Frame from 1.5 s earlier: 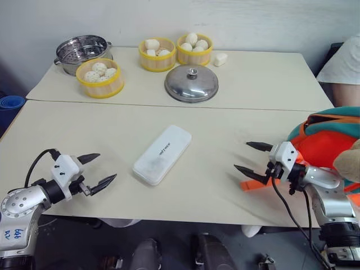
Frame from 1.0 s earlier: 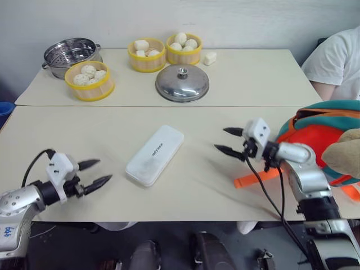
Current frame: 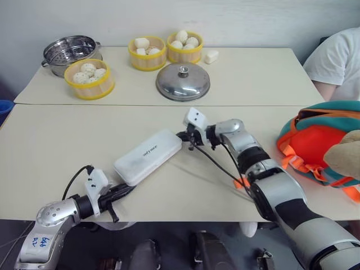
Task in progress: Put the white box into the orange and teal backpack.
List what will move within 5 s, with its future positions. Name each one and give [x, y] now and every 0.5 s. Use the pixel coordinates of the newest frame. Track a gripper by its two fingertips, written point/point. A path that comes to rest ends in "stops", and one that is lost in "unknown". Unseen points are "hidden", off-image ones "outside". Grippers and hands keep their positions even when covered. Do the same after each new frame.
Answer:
white box: [147, 157] [147, 157] [147, 157] [158, 162] [172, 167] [183, 171] [185, 171] [181, 169] [183, 168] [179, 172] [182, 173]
orange and teal backpack: [330, 143] [330, 143] [330, 143] [333, 146] [336, 148] [338, 150] [341, 152] [341, 152] [339, 151] [342, 153] [337, 149]
plush hamster zipper charm: [348, 155] [348, 155] [348, 155] [349, 156] [352, 159] [354, 161] [358, 164] [358, 164] [356, 163] [358, 165] [352, 159]
left gripper: [133, 183]/[136, 186] [123, 178]/[125, 180] [113, 173]/[115, 174] [121, 172]/[121, 173] [127, 171]/[126, 173] [127, 170]/[125, 172] [155, 156]/[147, 164] [167, 157]/[156, 167] [174, 167]/[166, 170] [168, 176]/[165, 177] [168, 178]/[166, 179]
right gripper: [176, 134]/[176, 136] [180, 133]/[180, 135] [184, 132]/[184, 134] [192, 148]/[192, 150] [209, 164]/[209, 165] [224, 175]/[224, 177] [222, 169]/[222, 171] [216, 168]/[216, 170] [219, 170]/[219, 175] [294, 186]/[273, 199] [356, 193]/[338, 200]

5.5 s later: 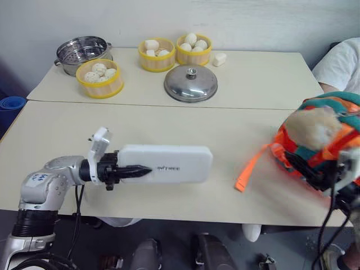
white box: [165, 164] [139, 145] [124, 136] hidden hidden [243, 119] hidden hidden hidden hidden hidden
orange and teal backpack: [327, 142] [280, 129] [258, 142] [261, 139] [264, 136] [256, 134] [258, 136] [256, 133] [254, 130] [257, 134] [260, 139]
plush hamster zipper charm: [312, 128] [231, 98] [216, 141] [222, 136] [228, 131] [232, 135] [227, 133] [228, 129] [195, 104] [184, 145] [185, 148]
left gripper: [152, 169]/[151, 171] [131, 150]/[130, 152] [116, 142]/[115, 145] [163, 136]/[162, 139] [211, 130]/[209, 133] [234, 103]/[232, 134] [198, 114]/[193, 146] [222, 113]/[222, 149] [184, 101]/[184, 109] [173, 143]/[175, 150] [150, 141]/[156, 159]
right gripper: [308, 145]/[284, 151] [222, 127]/[213, 129] [233, 177]/[228, 182] [235, 169]/[231, 173] [238, 162]/[234, 165] [236, 159]/[232, 162] [236, 158]/[231, 161] [235, 154]/[230, 156] [237, 151]/[233, 152] [244, 154]/[240, 155] [261, 155]/[246, 164]

